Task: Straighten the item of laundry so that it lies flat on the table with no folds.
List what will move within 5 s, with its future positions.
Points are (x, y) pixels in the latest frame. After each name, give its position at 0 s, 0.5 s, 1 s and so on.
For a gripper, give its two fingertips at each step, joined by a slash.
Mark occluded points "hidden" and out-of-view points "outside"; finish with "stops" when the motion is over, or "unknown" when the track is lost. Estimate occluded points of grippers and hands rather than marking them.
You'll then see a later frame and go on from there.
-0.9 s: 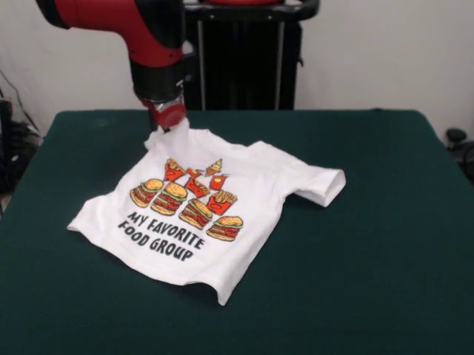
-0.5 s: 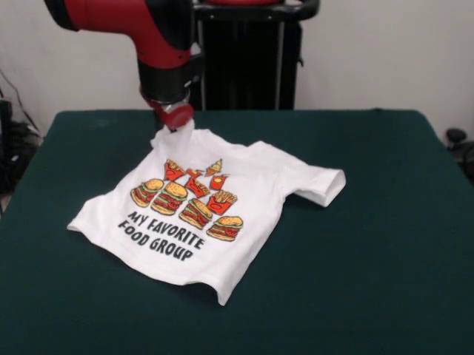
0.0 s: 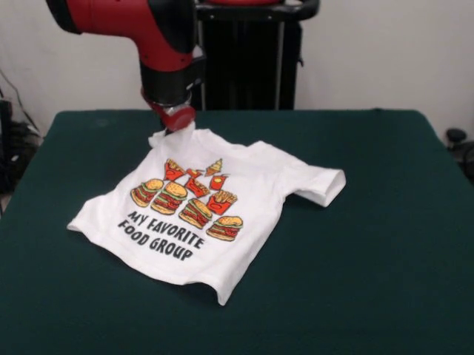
white printed T-shirt: (199, 202) (198, 201) (191, 195) (182, 191) (179, 189) stops
gripper: (167, 140)/(167, 140) (164, 139)/(164, 139) (138, 129)/(138, 129) (121, 130)/(121, 130) (117, 135)/(117, 135) (112, 131)/(102, 116) (73, 112)/(66, 97) (67, 132)/(63, 119) (97, 158)/(90, 145) (103, 157)/(96, 144) (106, 167)/(98, 154)

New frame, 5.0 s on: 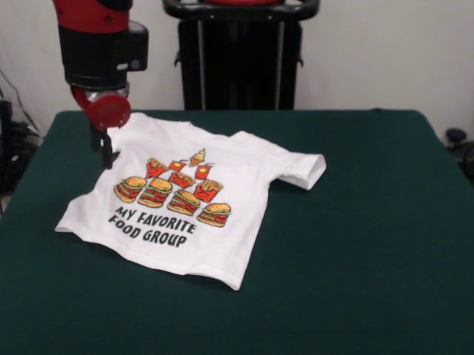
white printed T-shirt: (178, 189) (178, 189) (178, 189) (177, 191) (175, 192) (172, 193) (162, 199) (150, 207) (142, 212) stops
gripper: (104, 165)/(97, 151) (130, 189)/(120, 175) (144, 211)/(132, 197) (134, 227)/(121, 211) (131, 228)/(116, 211) (126, 229)/(110, 211) (105, 232)/(88, 213) (75, 239)/(60, 220) (63, 228)/(53, 209) (19, 158)/(16, 139) (5, 134)/(8, 119)

